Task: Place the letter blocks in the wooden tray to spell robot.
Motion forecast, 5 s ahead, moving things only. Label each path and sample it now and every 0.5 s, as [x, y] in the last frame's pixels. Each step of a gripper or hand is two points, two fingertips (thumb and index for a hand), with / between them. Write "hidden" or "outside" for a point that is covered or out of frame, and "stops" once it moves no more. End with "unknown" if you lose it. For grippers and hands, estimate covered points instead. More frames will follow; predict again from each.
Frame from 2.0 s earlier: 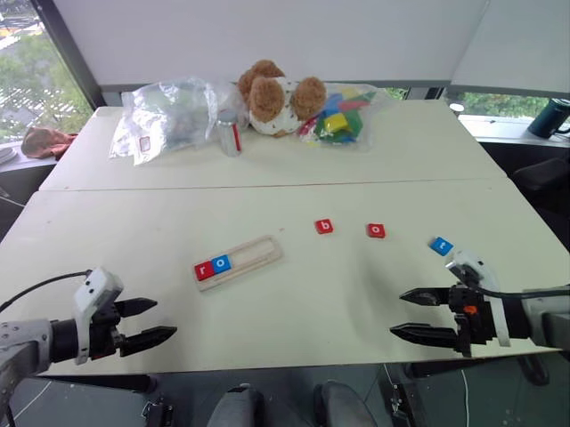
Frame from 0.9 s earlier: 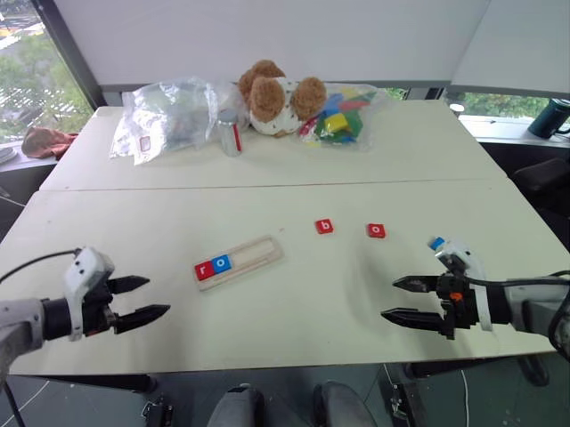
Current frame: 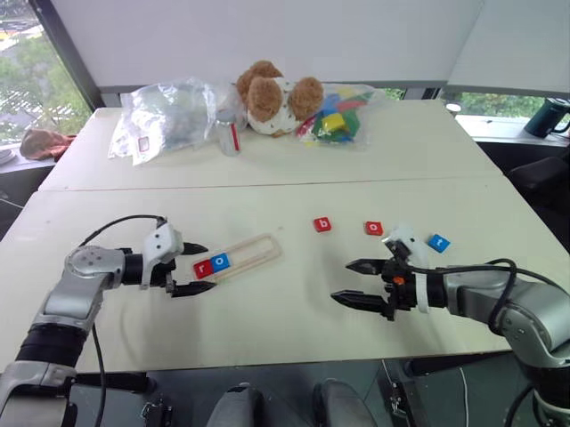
wooden tray: [237, 262] [237, 262] [237, 262] [245, 263] [284, 269] [301, 275] [298, 276] stops
red letter r block: [203, 269] [204, 268] [204, 268] [212, 269] [249, 270] [267, 271] [263, 272] stops
blue letter o block: [220, 262] [221, 262] [221, 262] [230, 263] [266, 268] [284, 271] [281, 272] stops
red letter b block: [322, 224] [322, 224] [322, 224] [323, 224] [325, 225] [326, 225] [324, 225] [348, 233] [389, 246] [403, 270] [396, 275]
left gripper: [209, 250]/[216, 284] [209, 254]/[217, 286] [208, 256]/[216, 285] [215, 256]/[222, 285] [254, 258]/[256, 289] [264, 253]/[262, 287] [214, 222]/[220, 257] [213, 217]/[221, 255] [234, 219]/[242, 257] [256, 223]/[262, 262] [253, 230]/[256, 269]
right gripper: [345, 266]/[330, 295] [345, 261]/[328, 289] [346, 261]/[328, 288] [353, 258]/[334, 284] [382, 251]/[359, 274] [383, 243]/[358, 264] [344, 218]/[316, 232] [360, 225]/[335, 235] [401, 242]/[378, 249] [414, 271]/[393, 271] [411, 271]/[379, 275]

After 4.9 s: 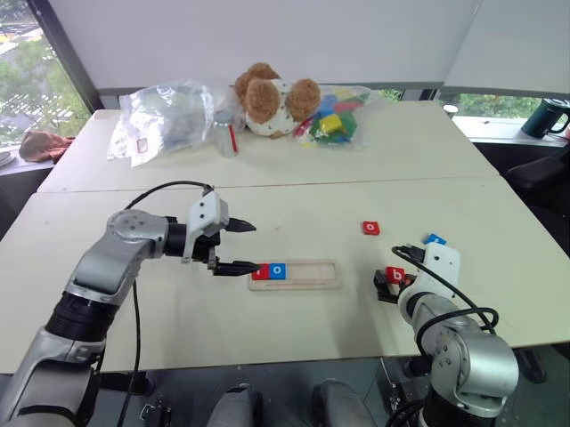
red letter b block: [395, 275] [397, 276] [396, 277] [381, 270] [324, 242] [313, 255] [302, 269] [297, 271] [296, 272] [294, 272] [292, 271]
left gripper: [256, 229]/[260, 267] [241, 237]/[240, 278] [234, 246]/[234, 288] [231, 249]/[233, 292] [236, 243]/[238, 285] [231, 250]/[235, 292] [226, 257]/[232, 298] [227, 257]/[235, 298] [230, 255]/[239, 294] [240, 233]/[251, 272] [243, 229]/[252, 267]
right gripper: [412, 274]/[377, 271] [406, 257]/[387, 288] [401, 264]/[391, 287] [382, 260]/[379, 279] [325, 232]/[323, 251] [314, 245]/[313, 264] [303, 257]/[302, 277] [296, 260]/[296, 280] [301, 226]/[295, 258] [390, 204]/[360, 211] [383, 222]/[359, 223]

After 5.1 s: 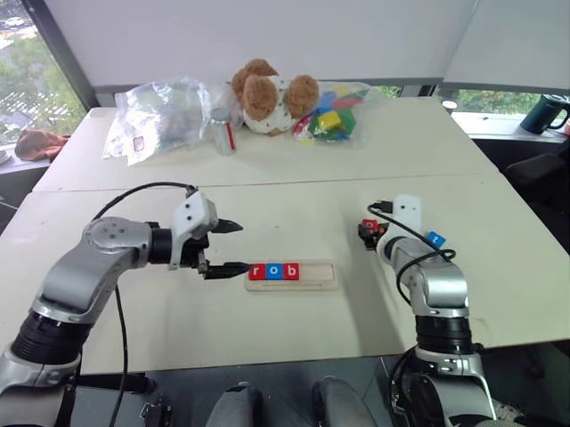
red letter o block: [370, 226] [391, 242] [390, 274] [389, 278] [390, 278] [388, 275] [324, 261] [318, 272] stops
left gripper: [243, 229]/[252, 266] [251, 235]/[259, 273] [260, 236]/[265, 272] [247, 241]/[248, 281] [248, 253]/[246, 297] [246, 253]/[246, 296] [234, 246]/[236, 288] [238, 251]/[241, 292] [240, 250]/[244, 290] [241, 248]/[247, 288] [263, 232]/[265, 277]
right gripper: [382, 226]/[359, 226] [402, 243]/[380, 245] [402, 274]/[380, 270] [410, 228]/[374, 243] [403, 254]/[396, 290] [392, 267]/[387, 285] [327, 251]/[326, 270] [321, 262]/[322, 282] [315, 257]/[316, 283] [309, 252]/[311, 285] [436, 210]/[406, 217]

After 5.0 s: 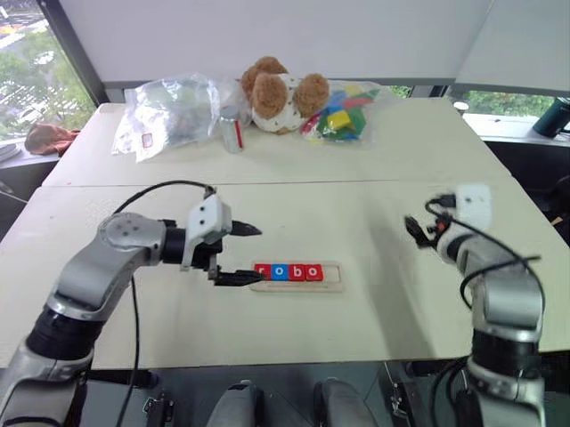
blue letter t block: hidden [436, 241] hidden [387, 258] [379, 264] [378, 266] [379, 267] [368, 268] [349, 270] [331, 272] [323, 271]
left gripper: [263, 232]/[265, 277] [278, 232]/[282, 274] [273, 235]/[279, 275] [268, 234]/[274, 274] [266, 235]/[270, 275] [255, 239]/[257, 279] [249, 245]/[251, 287] [247, 247]/[251, 288] [242, 247]/[248, 288] stops
right gripper: [436, 210]/[406, 217] [446, 245]/[414, 245] [434, 236]/[410, 237] [404, 252]/[383, 251] [392, 260]/[358, 257] [391, 250]/[368, 259] [383, 251]/[373, 278] [369, 257]/[366, 278] [349, 259]/[350, 280] [332, 262]/[335, 282] [323, 261]/[325, 281]
human hand: outside outside outside [559, 242]/[550, 236] [562, 236]/[552, 236] [567, 235]/[563, 245] [568, 239]/[567, 248] outside outside outside outside

